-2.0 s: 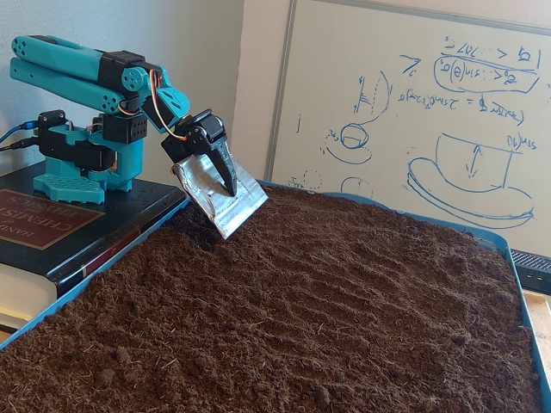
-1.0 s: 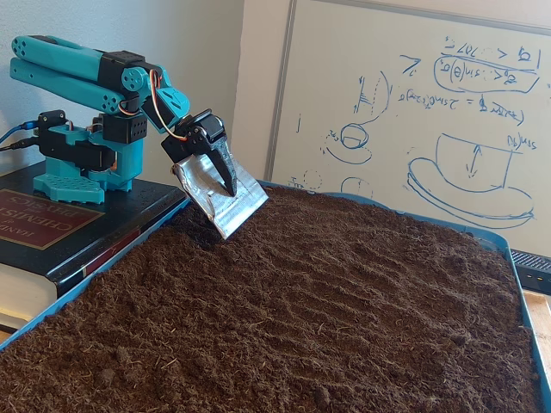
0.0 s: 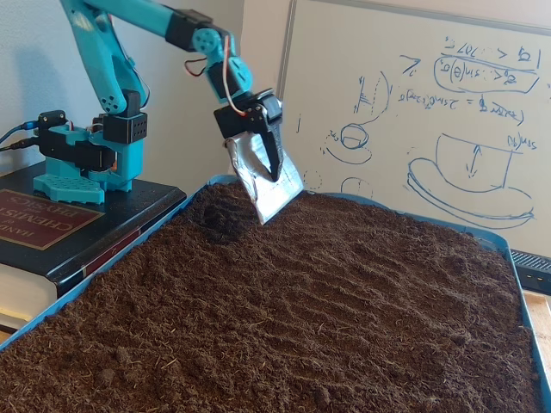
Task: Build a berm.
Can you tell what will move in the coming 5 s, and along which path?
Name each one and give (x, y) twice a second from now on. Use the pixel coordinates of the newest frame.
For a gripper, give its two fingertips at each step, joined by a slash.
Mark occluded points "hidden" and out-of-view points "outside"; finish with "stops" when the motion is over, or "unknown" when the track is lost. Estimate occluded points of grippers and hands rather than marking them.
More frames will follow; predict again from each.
silver metal scoop blade: (264, 176) (237, 145) (231, 175) (235, 206) (248, 209) (238, 188) (206, 183) (222, 197) (283, 196) (257, 169) (187, 196)
black robot gripper: (275, 181)/(265, 182) (243, 154)/(233, 151) (236, 185)/(227, 182) (242, 222)/(233, 219) (258, 224)/(249, 223) (248, 198)/(238, 198) (213, 191)/(204, 190) (229, 209)/(220, 207) (295, 210)/(286, 210) (267, 173)/(257, 175) (195, 202)/(185, 201)

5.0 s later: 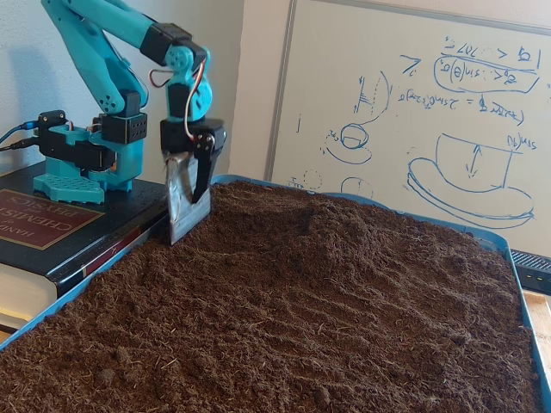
silver metal scoop blade: (187, 196) (193, 231) (217, 242) (242, 232) (227, 200) (191, 220) (219, 229) (262, 230) (276, 216) (242, 218) (265, 216)
black robot gripper: (195, 202)/(185, 201) (202, 247)/(193, 244) (229, 255)/(219, 254) (256, 246)/(246, 245) (238, 211)/(228, 210) (197, 228)/(188, 226) (227, 239)/(218, 236) (276, 245)/(266, 242) (288, 222)/(278, 223) (252, 224)/(242, 224) (275, 221)/(266, 221)

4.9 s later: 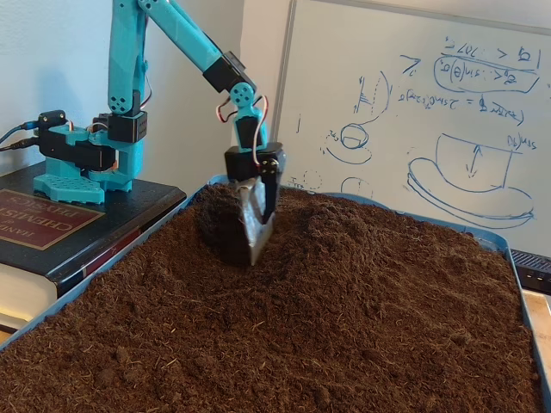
silver metal scoop blade: (255, 219) (294, 207) (273, 177) (228, 184) (228, 220) (240, 223) (267, 210) (292, 189) (236, 190) (185, 200) (170, 237)
black robot gripper: (264, 223)/(255, 223) (305, 214)/(295, 215) (283, 186)/(273, 185) (235, 191)/(226, 189) (239, 227)/(230, 226) (255, 230)/(245, 230) (285, 216)/(274, 218) (308, 191)/(298, 194) (248, 191)/(239, 193) (195, 209)/(186, 208) (176, 246)/(168, 242)

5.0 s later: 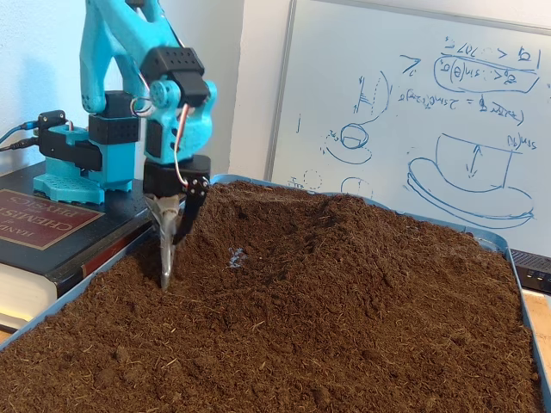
silver metal scoop blade: (169, 236) (186, 256) (247, 252) (268, 216) (229, 172) (213, 180) (238, 194) (270, 195) (294, 197) (311, 190) (291, 181)
black robot gripper: (175, 244)/(167, 240) (195, 271)/(185, 266) (256, 272)/(247, 268) (279, 234)/(269, 230) (236, 184)/(227, 181) (218, 190)/(210, 187) (244, 202)/(236, 199) (277, 202)/(269, 200) (303, 205)/(294, 204) (321, 197)/(311, 197) (299, 186)/(290, 186)

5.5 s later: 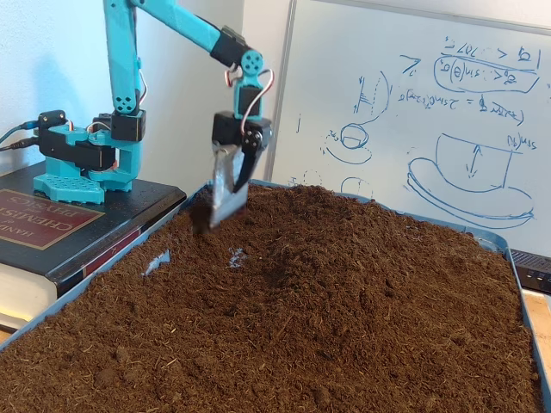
silver metal scoop blade: (229, 184) (264, 217) (273, 222) (279, 203) (288, 172) (298, 140) (383, 155) (410, 262) (385, 253) (386, 243) (388, 233)
black robot gripper: (234, 193)/(226, 189) (274, 227)/(265, 226) (286, 235)/(276, 233) (292, 215)/(282, 214) (301, 181)/(291, 181) (310, 147)/(300, 149) (399, 154)/(389, 160) (424, 262)/(413, 264) (396, 258)/(386, 259) (397, 248)/(387, 249) (399, 237)/(389, 239)

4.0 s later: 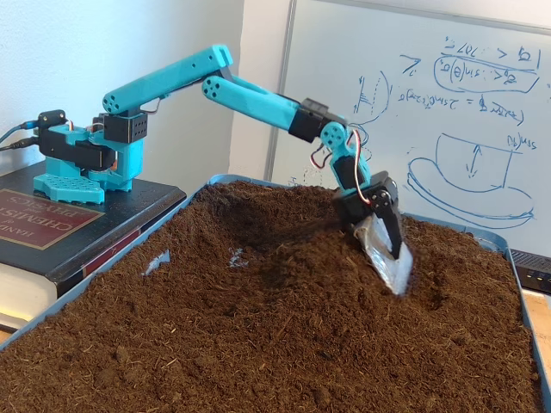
silver metal scoop blade: (385, 253) (386, 243) (388, 233) (389, 224) (355, 206) (406, 234) (424, 278) (389, 309) (356, 287) (336, 255) (368, 202)
black robot gripper: (396, 258)/(386, 259) (397, 248)/(387, 249) (399, 237)/(389, 239) (400, 227)/(391, 229) (364, 217)/(355, 217) (421, 237)/(410, 240) (440, 276)/(429, 280) (405, 310)/(393, 312) (368, 294)/(357, 293) (346, 265)/(336, 263) (378, 208)/(368, 209)

